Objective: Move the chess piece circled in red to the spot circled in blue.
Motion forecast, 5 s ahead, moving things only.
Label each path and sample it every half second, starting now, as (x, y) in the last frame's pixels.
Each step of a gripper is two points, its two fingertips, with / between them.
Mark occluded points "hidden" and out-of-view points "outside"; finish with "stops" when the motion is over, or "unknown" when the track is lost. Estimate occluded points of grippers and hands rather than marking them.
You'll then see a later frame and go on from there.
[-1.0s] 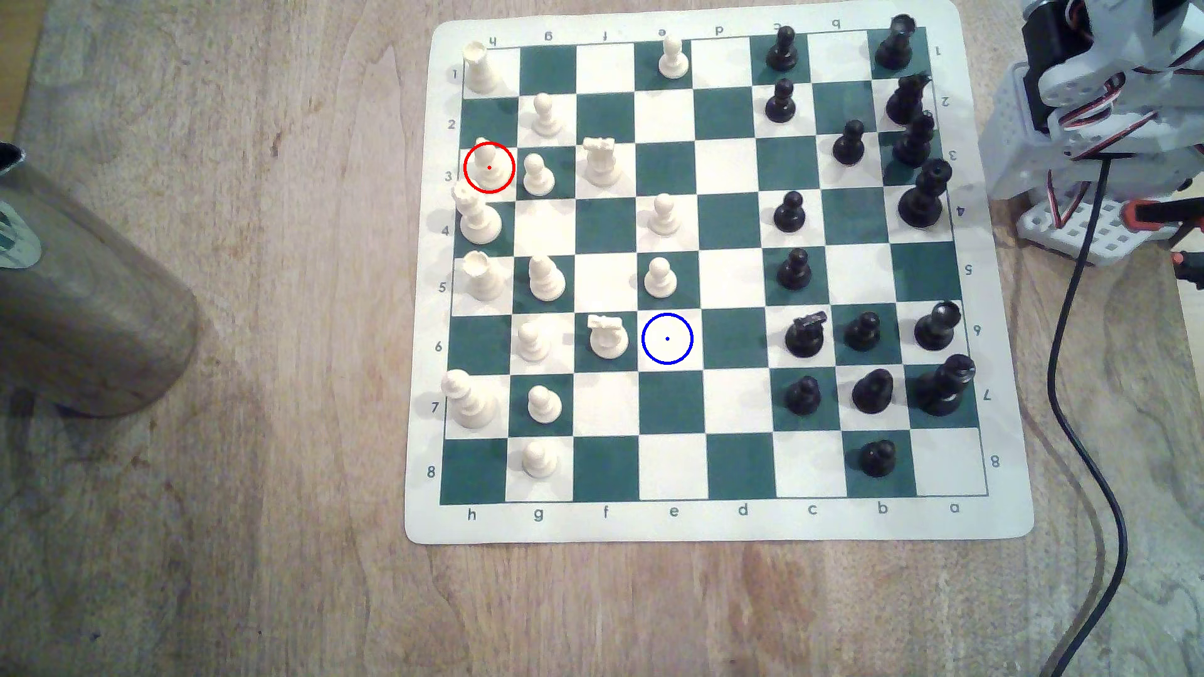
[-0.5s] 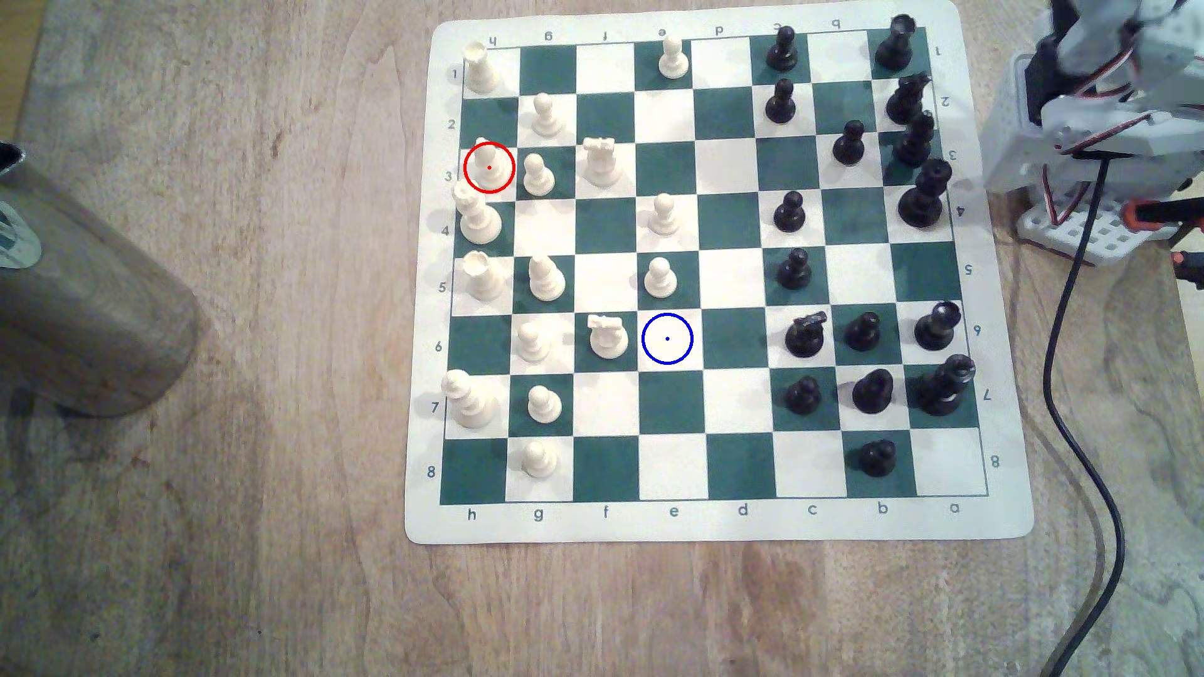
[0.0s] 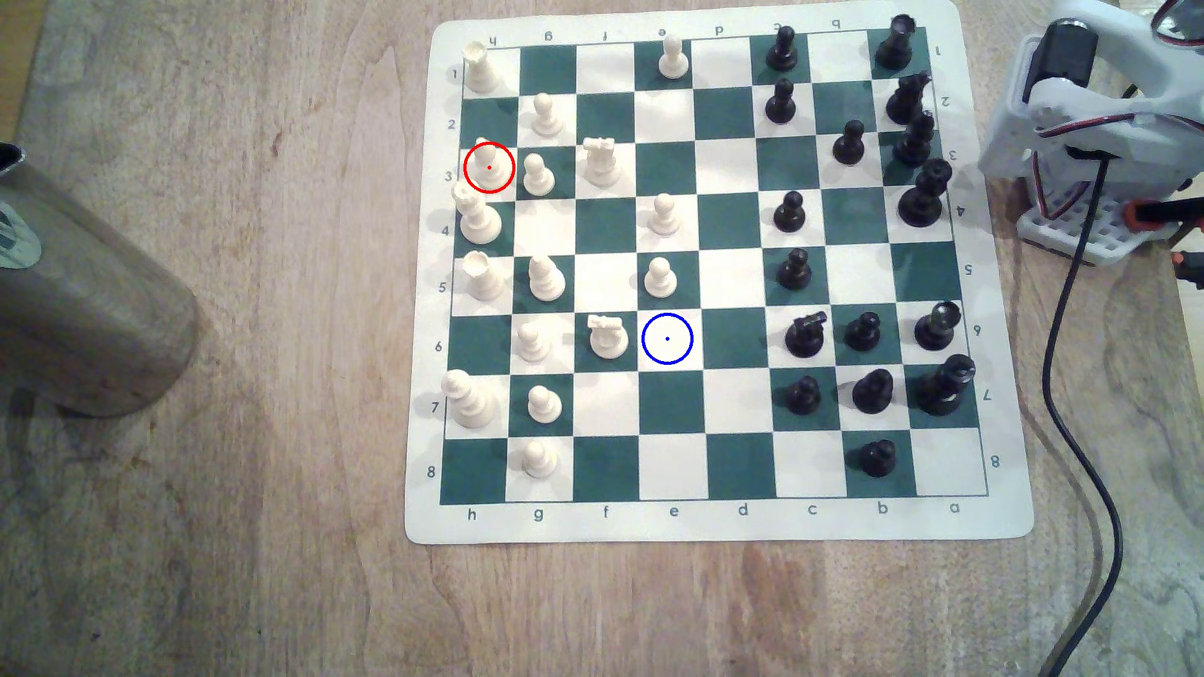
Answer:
white gripper with orange tips: outside outside (635, 43)/(662, 3) (553, 85)/(572, 24) (506, 125)/(519, 65) (503, 155)/(511, 99) (495, 177)/(500, 124) (489, 181)/(493, 132) (487, 177)/(489, 143) (485, 171)/(487, 149) (482, 165)/(484, 145)

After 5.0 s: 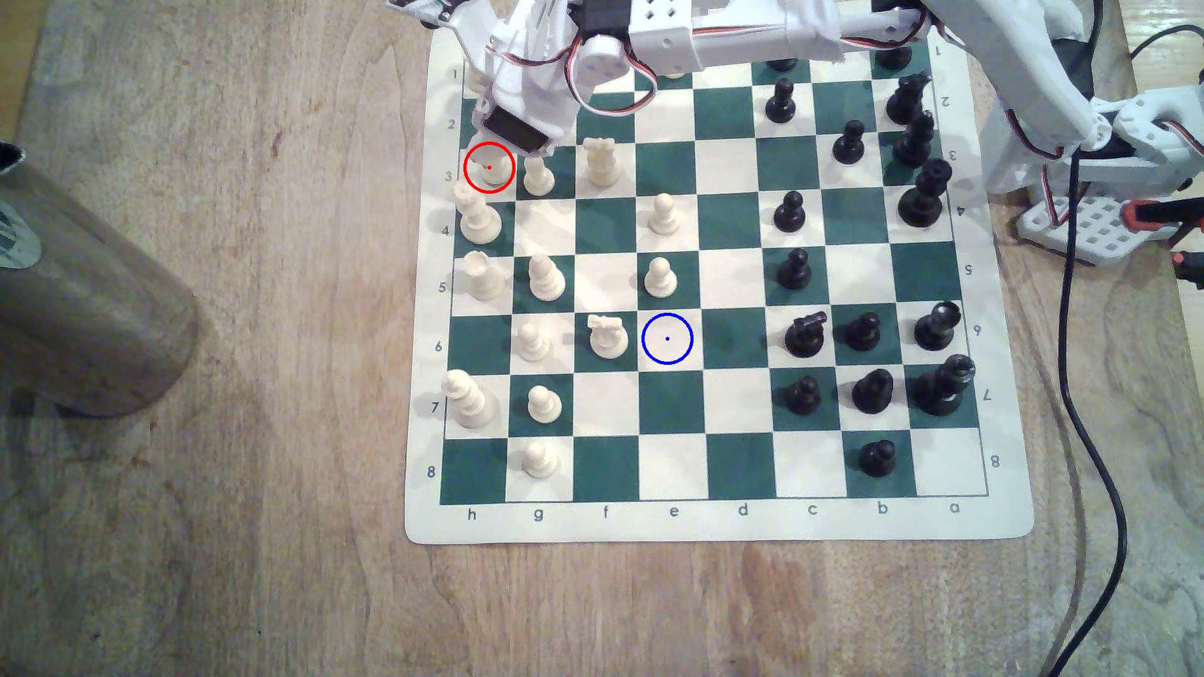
white chess bishop: (487, 160) (474, 126) (553, 137) (615, 208) (677, 278) (690, 314) (672, 325) (669, 330) stops
white gripper with orange tips: (482, 165)/(484, 145) (463, 130)/(468, 109) (538, 139)/(544, 103) (602, 211)/(602, 176) (665, 283)/(660, 248) (682, 319)/(674, 282) (668, 331)/(660, 292) (665, 334)/(656, 294) (663, 338)/(652, 297) (664, 342)/(651, 297) (670, 352)/(664, 288)

